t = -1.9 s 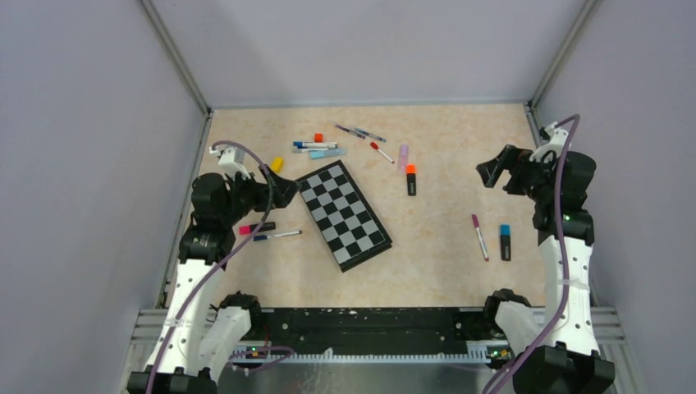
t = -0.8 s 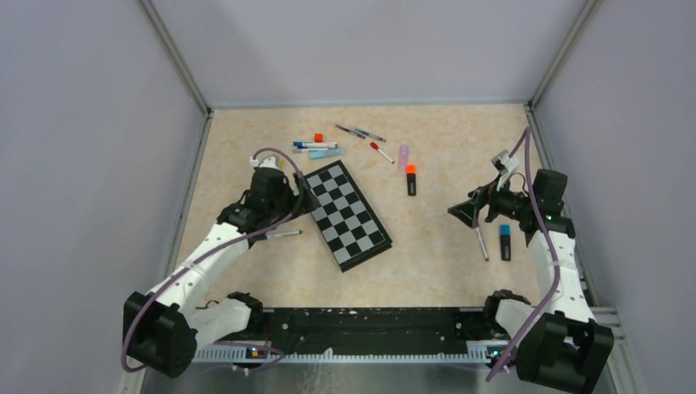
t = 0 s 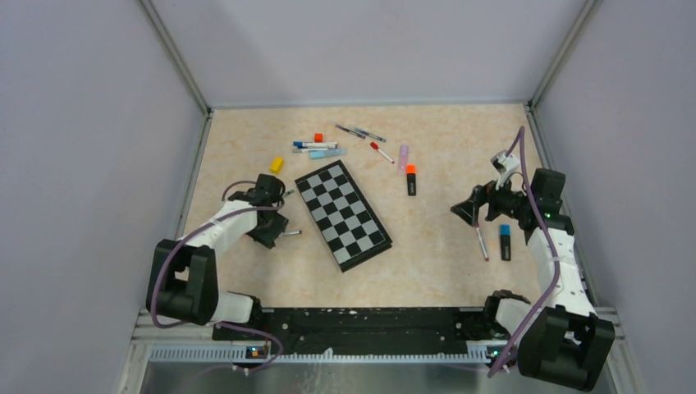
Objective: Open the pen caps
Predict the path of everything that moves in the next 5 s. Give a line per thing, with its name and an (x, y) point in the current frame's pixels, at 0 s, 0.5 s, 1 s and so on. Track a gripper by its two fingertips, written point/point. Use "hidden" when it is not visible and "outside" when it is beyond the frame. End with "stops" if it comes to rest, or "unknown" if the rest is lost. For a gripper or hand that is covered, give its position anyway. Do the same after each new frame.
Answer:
white marker body with blue tip: (282, 234) (282, 236) (281, 239) (280, 242) (282, 246) (318, 214) (365, 193) (395, 187) (401, 189) (404, 191) (406, 199)
dark blue marker cap: hidden hidden (259, 236) hidden hidden (328, 176) (358, 168) (389, 162) (395, 163) (398, 165) (399, 173)
robot's left gripper: (274, 244)/(281, 232) (277, 241)/(284, 231) (278, 240)/(280, 236) (278, 245)/(279, 243) (280, 246)/(280, 246) (309, 210)/(309, 210) (371, 190)/(371, 190) (398, 186)/(398, 186) (405, 188)/(405, 188) (401, 186)/(409, 188) (377, 172)/(389, 176)
robot's right gripper: (452, 207)/(473, 194) (453, 207)/(474, 194) (453, 207)/(474, 194) (452, 207)/(474, 194) (453, 207)/(474, 194) (448, 215)/(466, 198) (425, 222)/(432, 199) (410, 203)/(412, 191) (401, 205)/(402, 198) (400, 205)/(400, 204) (403, 217)/(403, 217)

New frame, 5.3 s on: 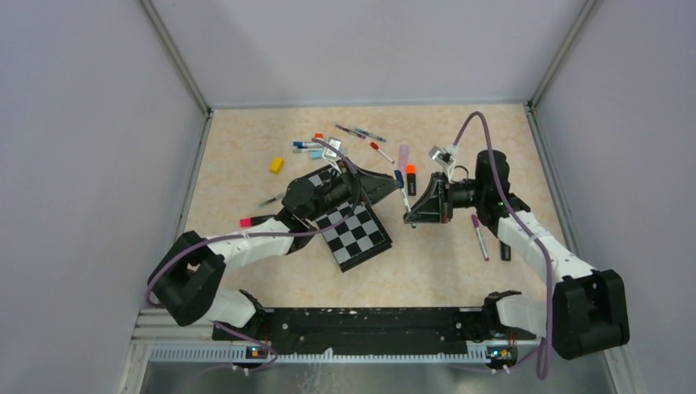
white marker body with blue tip: (407, 204) (406, 205) (404, 207) (407, 211) (428, 195) (449, 178) (462, 169) (460, 171) (459, 174) stops
dark blue marker cap: (399, 178) (398, 180) (393, 169) (372, 120) hidden hidden hidden hidden (378, 186) stops
robot's left gripper: (394, 177)/(400, 181) (399, 178)/(402, 180) (404, 178)/(404, 178) (367, 96)/(367, 96) (364, 125)/(364, 125) (385, 161)/(385, 161) (392, 170)/(392, 170) (379, 184)/(379, 184) (376, 184)/(381, 184) (375, 181)/(381, 181) (358, 159)/(377, 162)
robot's right gripper: (403, 218)/(403, 217) (402, 219)/(402, 218) (401, 220)/(401, 220) (400, 232)/(400, 232) (427, 204)/(427, 203) (459, 186)/(460, 186) (461, 184)/(461, 184) (461, 186)/(462, 185) (460, 184)/(464, 184) (460, 185)/(467, 185) (464, 191)/(475, 187)

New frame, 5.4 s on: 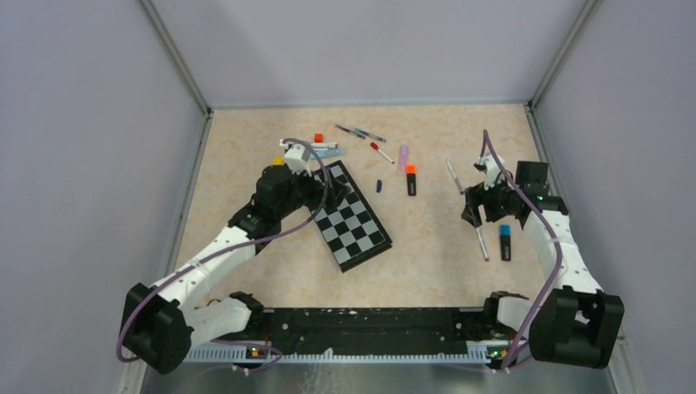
white marker body with magenta tip: (482, 242) (482, 242) (482, 242) (482, 242) (476, 239) (461, 233) (449, 227) (443, 228) (439, 229) (438, 225) (438, 222)
magenta marker cap: (475, 221) hidden hidden (473, 221) (463, 221) (448, 214) (436, 207) (431, 206) (428, 208) (429, 202) (430, 200)
robot's left gripper: (325, 184)/(350, 188) (322, 196)/(345, 201) (323, 199)/(346, 204) (328, 197)/(350, 201) (337, 199)/(354, 201) (355, 209)/(365, 209) (397, 211)/(410, 212) (417, 204)/(434, 203) (426, 204)/(437, 203) (434, 205)/(434, 205) (437, 202)/(437, 202)
robot's right gripper: (464, 215)/(483, 204) (473, 236)/(488, 229) (476, 241)/(485, 237) (479, 239)/(482, 238) (476, 236)/(477, 236) (458, 231)/(459, 231) (444, 224)/(445, 224) (439, 224)/(439, 224) (435, 224)/(435, 224) stops

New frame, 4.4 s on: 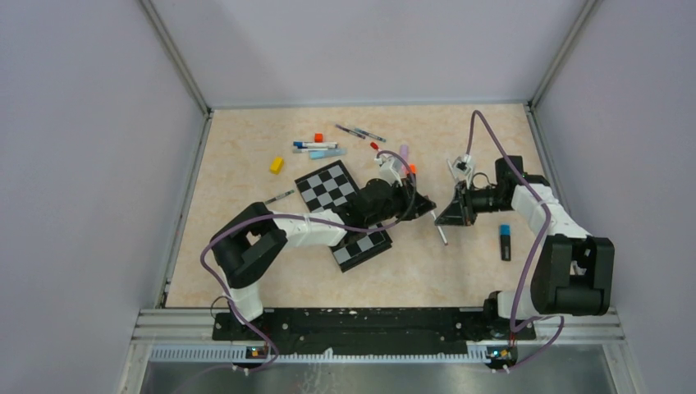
white marker body with magenta tip: (438, 225) (438, 223) (438, 219) (436, 219) (445, 216) (453, 212) (454, 212) (454, 212) (457, 211) (472, 195) (477, 174)
magenta marker cap: (428, 202) (430, 200) (421, 180) (382, 106) hidden hidden hidden hidden hidden (388, 186) (388, 186)
robot's left gripper: (434, 205)/(434, 205) (437, 202)/(437, 202) (433, 192)/(433, 192) (390, 106)/(390, 106) (381, 158)/(381, 158) (392, 180)/(392, 180) (389, 188)/(391, 188) (386, 190)/(391, 191) (384, 188)/(391, 189) (352, 178)/(379, 185) (331, 193)/(357, 201)
robot's right gripper: (435, 222)/(435, 221) (433, 224)/(436, 219) (430, 217)/(430, 216) (430, 223)/(430, 222) (445, 215)/(445, 215) (449, 214)/(449, 214) (449, 214)/(449, 214) (449, 214)/(449, 214) (451, 213)/(451, 213) (469, 197)/(470, 197) (475, 174)/(476, 174)

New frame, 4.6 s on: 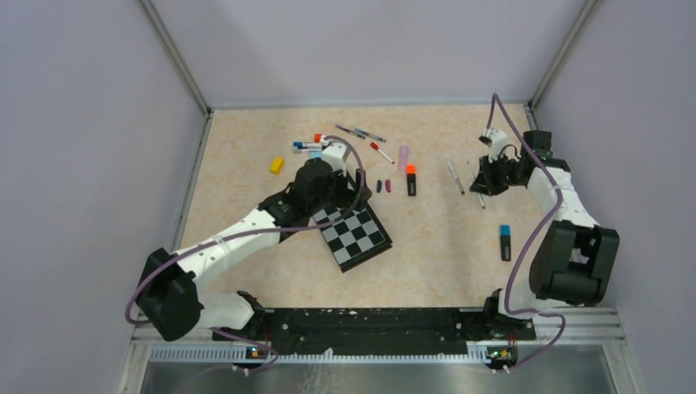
white marker body with magenta tip: (476, 185) (477, 170) (470, 177) (461, 180) stops
robot's left gripper: (342, 184)/(370, 192) (331, 193)/(357, 201) (330, 190)/(356, 199) (329, 189)/(355, 198) (331, 195)/(355, 204) (339, 201)/(360, 206) (347, 207)/(366, 205) (348, 210)/(366, 205) (348, 212)/(365, 209) (341, 217)/(361, 225) (347, 217)/(366, 228)
robot's right gripper: (473, 188)/(473, 187) (474, 172)/(475, 172) (469, 178)/(470, 177) (467, 180)/(471, 179) (470, 189)/(477, 187) (459, 205)/(479, 196) (461, 204)/(483, 196) (467, 202)/(490, 194) (473, 207)/(496, 199) (483, 221)/(503, 214) (500, 239)/(514, 236)

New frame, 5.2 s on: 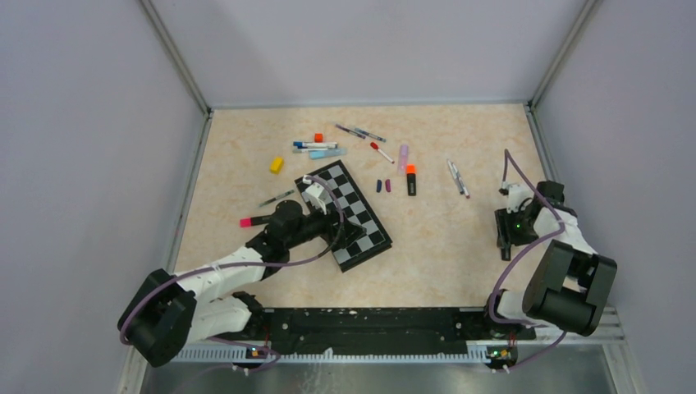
black highlighter body with blue tip: (506, 246) (507, 244) (486, 241) (462, 237) (437, 233) (427, 232) (419, 236) (420, 239) (419, 238) (415, 239) (416, 247)
light blue highlighter cap: hidden (502, 229) (480, 225) (454, 222) (428, 219) (419, 219) (412, 222) (414, 225) (412, 223) (389, 204) (359, 171)
robot's left gripper: (347, 217)/(366, 229) (344, 216)/(362, 228) (361, 221)/(375, 223) (403, 219)/(419, 217) (425, 216)/(435, 213) (429, 214)/(431, 213) (418, 222)/(419, 224) (425, 231)/(426, 234) (425, 225)/(425, 228) (409, 219)/(410, 222) (360, 162)/(361, 165)
robot's right gripper: (500, 244)/(512, 242) (504, 243)/(511, 242) (473, 224)/(478, 221) (436, 230)/(438, 226) (429, 231)/(432, 227) (427, 234)/(432, 224) (424, 251)/(424, 233) (422, 253)/(418, 236) (416, 248)/(415, 247) (406, 244)/(406, 243) (414, 257)/(414, 256)

